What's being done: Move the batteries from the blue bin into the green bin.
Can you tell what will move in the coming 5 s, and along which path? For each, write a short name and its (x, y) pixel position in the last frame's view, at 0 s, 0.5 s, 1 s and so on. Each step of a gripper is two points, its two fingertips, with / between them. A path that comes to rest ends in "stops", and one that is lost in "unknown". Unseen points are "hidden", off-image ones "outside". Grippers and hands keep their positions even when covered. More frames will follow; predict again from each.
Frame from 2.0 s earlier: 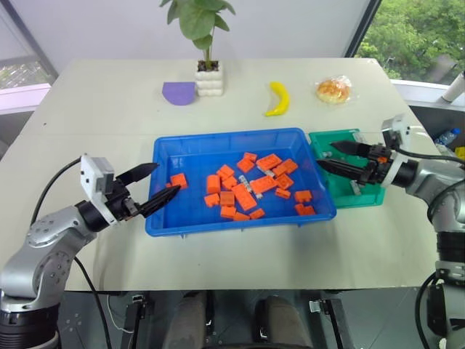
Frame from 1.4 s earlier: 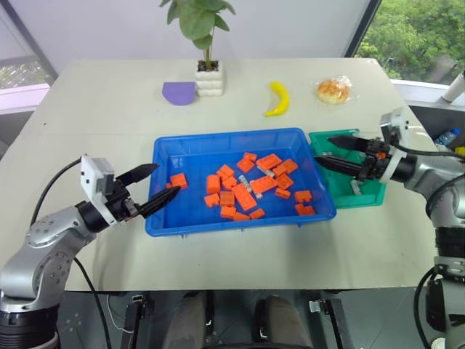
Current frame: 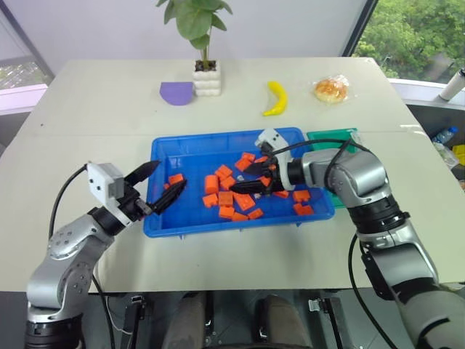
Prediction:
grey battery: (243, 182) (244, 183) (246, 184) (244, 183) (242, 182) (251, 121) (328, 118) (333, 161) (328, 170) stops
long orange brick: (262, 184) (263, 185) (264, 186) (268, 186) (272, 186) stops
large orange brick: (243, 197) (243, 197) (243, 197) (247, 201) (251, 207) stops
left gripper: (161, 161)/(187, 180) (175, 164)/(200, 189) (187, 165)/(209, 193) (185, 167)/(208, 195) (184, 169)/(206, 197) (186, 159)/(209, 190) (217, 137)/(233, 167) (222, 141)/(234, 171) (215, 138)/(229, 167) (201, 135)/(217, 164) (194, 140)/(211, 169)
right gripper: (243, 171)/(230, 188) (245, 167)/(231, 184) (247, 163)/(232, 178) (246, 170)/(236, 181) (245, 178)/(240, 185) (254, 119)/(248, 125) (331, 116)/(324, 121) (347, 142)/(332, 151) (349, 109)/(320, 132) (297, 149)/(301, 182) (261, 166)/(277, 197)

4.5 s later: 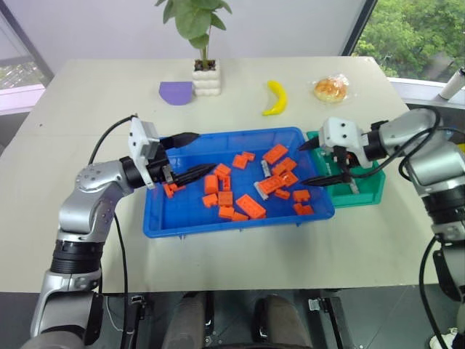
long orange brick: (271, 185) (272, 185) (274, 185) (277, 175) (283, 161) (285, 154) stops
large orange brick: (251, 207) (252, 207) (252, 207) (253, 206) (253, 206) (253, 206) (253, 206) (253, 206) (253, 206) (262, 197) (260, 199)
left gripper: (201, 135)/(217, 164) (194, 140)/(211, 169) (193, 139)/(212, 168) (193, 139)/(212, 168) (193, 138)/(213, 167) (190, 137)/(209, 166) (192, 139)/(209, 169) (199, 147)/(214, 178) stops
right gripper: (297, 149)/(301, 182) (261, 166)/(277, 197) (266, 177)/(274, 195) (271, 170)/(277, 184) (279, 156)/(282, 168) (278, 139)/(276, 157) (270, 144)/(257, 165) (266, 171)/(249, 191) (267, 180)/(249, 198) (266, 184)/(260, 190) (267, 188)/(261, 193)

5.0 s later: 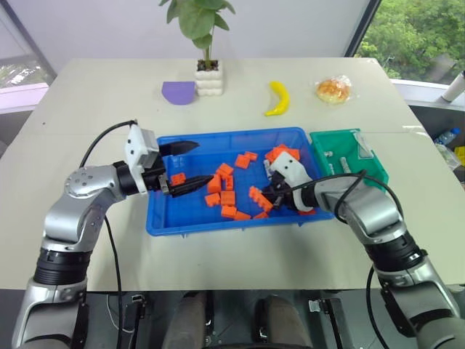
grey battery: hidden (262, 196) (267, 186) (313, 123) (331, 145) (340, 174) hidden hidden hidden hidden hidden
grey battery: (268, 169) (268, 169) (268, 169) (268, 169) (266, 168) (264, 167) (272, 168) (272, 168) (269, 169) (264, 169) (263, 156)
left gripper: (200, 145)/(214, 177) (199, 145)/(214, 177) (198, 145)/(213, 177) (200, 135)/(210, 169) (210, 130)/(219, 161) (219, 128)/(228, 158) (206, 130)/(221, 159) (204, 134)/(221, 161) (203, 133)/(220, 161) (206, 150)/(217, 181) (210, 151)/(221, 182)
right gripper: (267, 188)/(261, 193) (262, 192)/(259, 199) (268, 182)/(262, 188) (314, 120)/(307, 127) (336, 116)/(321, 130) (351, 112)/(325, 135) (272, 164)/(251, 178) (275, 170)/(255, 183) (275, 170)/(254, 185) (266, 167)/(254, 174) (265, 153)/(259, 159)

